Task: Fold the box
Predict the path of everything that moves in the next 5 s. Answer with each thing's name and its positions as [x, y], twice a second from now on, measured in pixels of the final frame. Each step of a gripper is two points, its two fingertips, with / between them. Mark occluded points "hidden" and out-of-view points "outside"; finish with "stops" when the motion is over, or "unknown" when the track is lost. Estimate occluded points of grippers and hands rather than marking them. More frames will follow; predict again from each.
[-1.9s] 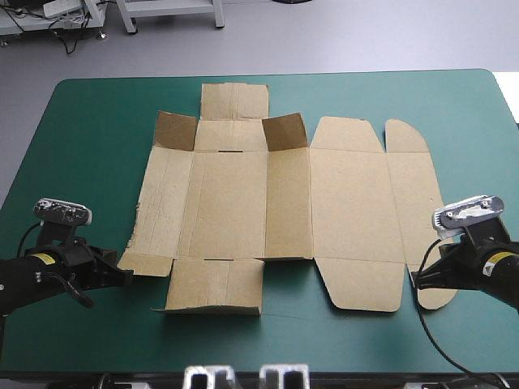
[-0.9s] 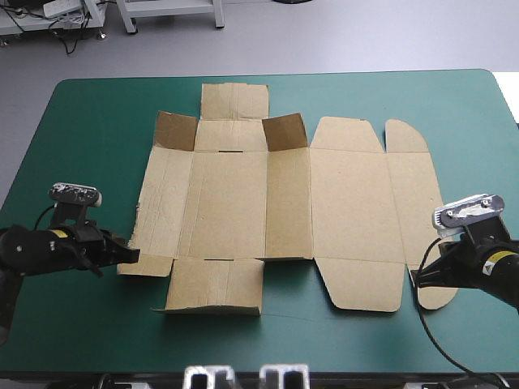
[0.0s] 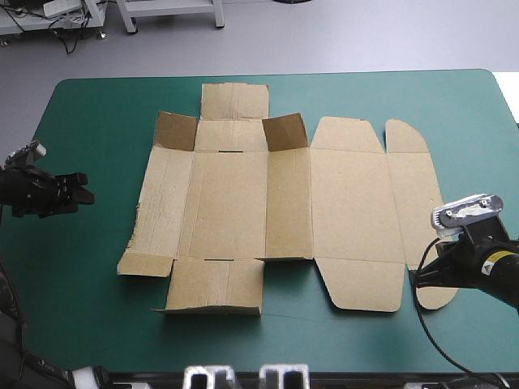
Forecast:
brown cardboard box: [285, 203] [285, 203] [286, 203] [292, 201] [297, 199] [299, 198] [294, 211] [292, 242] [285, 241] [280, 243] [268, 241]
left gripper: [94, 198]/[79, 207] [128, 211]/[114, 218] [158, 219]/[146, 226] [169, 210]/[161, 215] [181, 201]/[176, 205] [188, 178]/[186, 182] [202, 147]/[199, 149] [237, 140]/[236, 138] [233, 135]/[233, 132] [221, 138]/[229, 128] [212, 136]/[219, 127]
right gripper: [430, 269]/[430, 273] [430, 269]/[430, 273] [429, 269]/[429, 273] [428, 270]/[428, 274] [426, 271]/[426, 275] [426, 263]/[426, 267] [429, 238]/[429, 242] [436, 191]/[436, 195] [430, 119]/[430, 123] [395, 84]/[395, 88] [364, 90]/[364, 94]

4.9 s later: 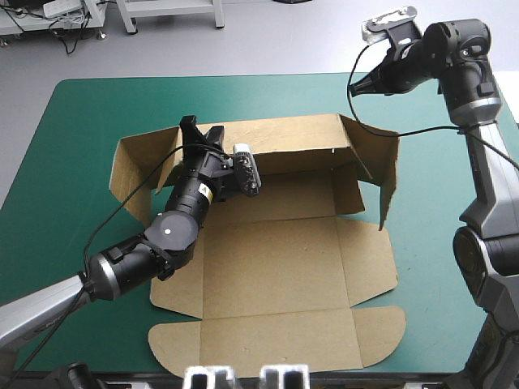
brown cardboard box: [268, 241] [261, 238] [254, 236] [256, 238] [257, 239] [256, 239] [256, 240] [256, 241] [256, 242] [262, 246] [267, 250]
left gripper: [212, 136]/[219, 127] [211, 135]/[217, 126] [210, 135]/[216, 126] [215, 138]/[221, 130] [221, 137]/[228, 129] [222, 133]/[229, 125] [223, 137]/[229, 128] [224, 139]/[230, 130] [223, 140]/[228, 132] [228, 144]/[232, 137] [229, 148]/[232, 141]
right gripper: [365, 87]/[365, 91] [357, 115]/[358, 118] [357, 141]/[359, 144] [367, 163]/[368, 167] [356, 171]/[357, 175] [361, 176]/[361, 180] [360, 199]/[360, 203] [337, 215]/[338, 219] [326, 208]/[326, 212] [324, 196]/[325, 201] [328, 195]/[328, 199]

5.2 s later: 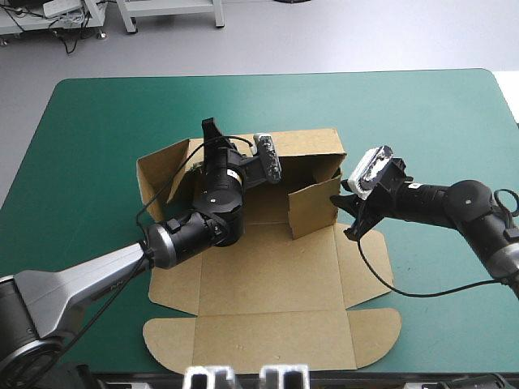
right gripper: [330, 197]/[331, 201] [335, 196]/[336, 200] [334, 201]/[334, 205] [357, 124]/[358, 130] [344, 138]/[346, 142] [342, 161]/[344, 165] [347, 191]/[348, 195] [355, 210]/[357, 214] [332, 204]/[333, 207] [314, 189]/[315, 193] [323, 173]/[325, 177]

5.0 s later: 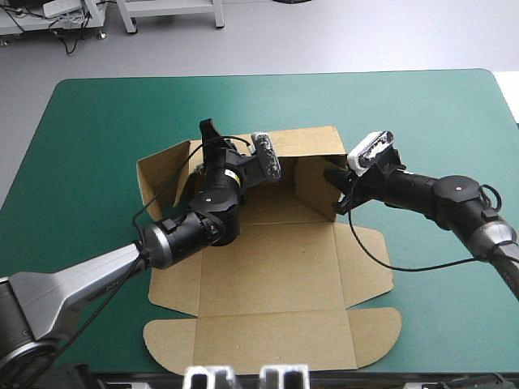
brown cardboard box: [266, 249] [268, 249] [308, 253] [309, 252] [310, 256] [301, 263] [302, 262] [307, 256] [310, 253] [312, 249] [329, 218]
left gripper: [225, 149]/[228, 143] [227, 152]/[229, 144] [258, 194]/[249, 162] [245, 186]/[222, 149] [186, 165]/[159, 142] [138, 160]/[130, 158] [121, 161]/[119, 165] [120, 163]/[118, 167] [120, 164]/[118, 168] [120, 163]/[118, 167] [115, 164]/[114, 168]
right gripper: [324, 172]/[325, 177] [333, 166]/[335, 171] [350, 155]/[355, 161] [354, 153]/[359, 160] [361, 162]/[367, 168] [369, 185]/[378, 190] [366, 174]/[377, 179] [358, 146]/[372, 151] [348, 150]/[365, 150] [340, 178]/[360, 171] [361, 137]/[376, 134]

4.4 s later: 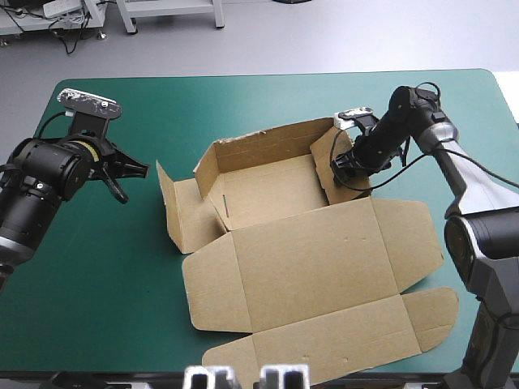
brown cardboard box: [310, 253] [327, 221] [344, 190] [374, 172] [353, 144] [315, 144] [318, 144] [323, 152] [329, 161] [323, 165] [304, 146]
left gripper: [120, 163]/[118, 167] [116, 164]/[114, 168] [112, 165]/[110, 169] [91, 153]/[89, 157] [85, 176]/[84, 180] [151, 159]/[151, 163] [181, 144]/[182, 148] [199, 138]/[200, 143] [217, 132]/[217, 138] [215, 123]/[215, 130] [214, 90]/[215, 96]
right gripper: [337, 183]/[358, 175] [358, 142]/[374, 138] [380, 100]/[390, 102] [412, 83]/[419, 87] [426, 61]/[434, 65] [402, 50]/[410, 54] [398, 52]/[405, 56] [384, 60]/[391, 64] [370, 68]/[377, 72] [348, 73]/[355, 77] [343, 66]/[350, 70]

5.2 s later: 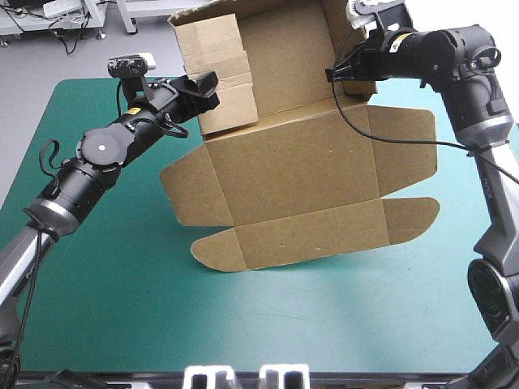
brown cardboard box: [297, 138] [302, 161] [307, 183] [310, 205] [302, 227] [293, 248] [298, 259] [301, 266] [300, 270] stops
left gripper: [214, 75]/[216, 82] [214, 102]/[211, 109] [213, 129]/[206, 136] [212, 152]/[202, 158] [209, 164]/[199, 170] [212, 178]/[201, 183] [225, 184]/[215, 189] [233, 187]/[222, 191] [234, 188]/[224, 191] [240, 187]/[222, 182] [210, 192]/[192, 186]
right gripper: [342, 62]/[349, 66] [336, 76]/[344, 80] [330, 90]/[338, 94] [326, 105]/[334, 109] [329, 134]/[336, 136] [334, 173]/[342, 173] [343, 185]/[351, 184] [345, 191]/[358, 189] [341, 191]/[363, 188] [338, 174]/[363, 168] [338, 183]/[362, 177]

